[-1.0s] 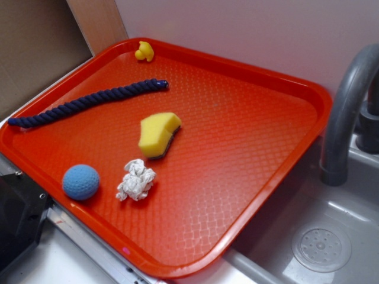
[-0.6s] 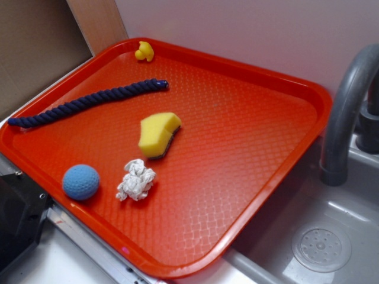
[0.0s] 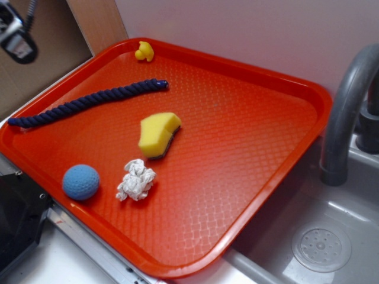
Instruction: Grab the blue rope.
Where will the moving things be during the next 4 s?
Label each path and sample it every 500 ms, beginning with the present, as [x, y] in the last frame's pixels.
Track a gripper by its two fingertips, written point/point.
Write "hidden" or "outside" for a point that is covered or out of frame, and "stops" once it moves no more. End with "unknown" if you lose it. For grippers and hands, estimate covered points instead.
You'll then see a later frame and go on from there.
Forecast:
dark blue rope: [88, 101] [88, 101] [88, 101] [88, 101] [89, 102] [85, 103] [82, 104] [75, 68] [71, 47]
robot's right gripper: [18, 25]/[32, 45] [65, 46]/[78, 65] [96, 73]/[108, 94] [107, 86]/[117, 107] [112, 89]/[118, 104] [113, 91]/[117, 102] [109, 81]/[112, 93] [90, 41]/[96, 51] [65, 1]/[80, 2]

